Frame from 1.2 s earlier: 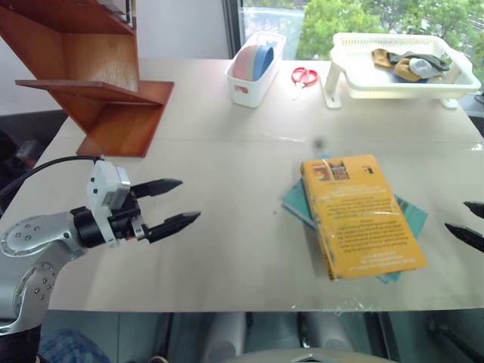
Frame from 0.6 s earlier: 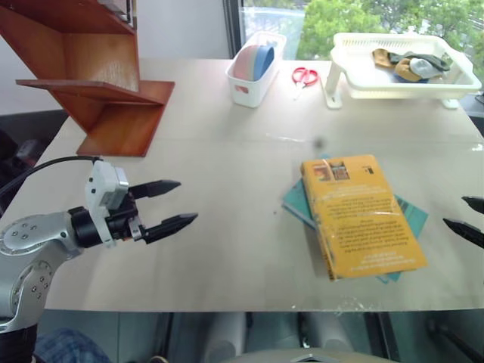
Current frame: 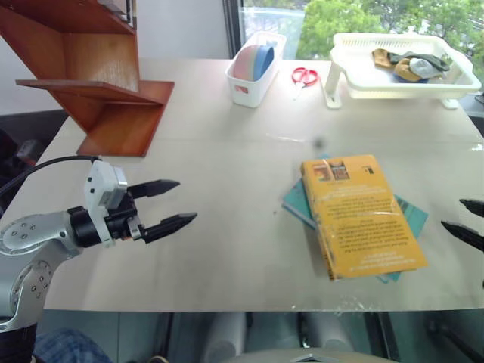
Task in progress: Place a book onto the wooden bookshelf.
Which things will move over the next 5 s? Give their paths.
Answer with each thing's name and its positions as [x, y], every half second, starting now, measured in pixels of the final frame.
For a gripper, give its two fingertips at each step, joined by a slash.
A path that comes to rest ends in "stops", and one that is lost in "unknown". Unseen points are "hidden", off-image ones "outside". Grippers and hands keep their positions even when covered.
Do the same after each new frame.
yellow book: [357, 213] [341, 209] [321, 204] [312, 200] [312, 200] [312, 200] [312, 194] [297, 126] [246, 40] [169, 50] [93, 60]
left gripper: [181, 183]/[198, 213] [185, 184]/[202, 214] [190, 186]/[207, 217] [215, 181]/[230, 204] [249, 184]/[260, 190] [268, 205]/[275, 202] [270, 206]/[277, 203] [245, 146]/[251, 147] [188, 58]/[196, 67] [129, 56]/[133, 68] [70, 54]/[71, 70]
right gripper: [458, 200]/[440, 221] [414, 191]/[401, 218] [366, 178]/[358, 211] [375, 169]/[368, 204] [421, 172]/[415, 214] [442, 184]/[441, 233] [448, 184]/[445, 231] [439, 171]/[435, 214] [434, 151]/[433, 192] [438, 126]/[447, 166] [443, 100]/[461, 140]

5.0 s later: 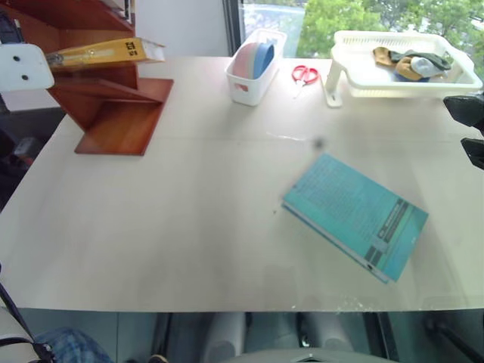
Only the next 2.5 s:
yellow book: [93, 60] [88, 64] [85, 68] [86, 68] [87, 68] [82, 67]
left gripper: [70, 54]/[71, 70] [47, 52]/[53, 67] [23, 47]/[35, 62] [77, 51]/[85, 57] [123, 64]/[150, 66] [154, 70]/[195, 70]
right gripper: [443, 100]/[461, 140] [442, 95]/[459, 136] [442, 90]/[456, 132] [443, 91]/[455, 129] [447, 92]/[456, 130] [451, 94]/[458, 131]

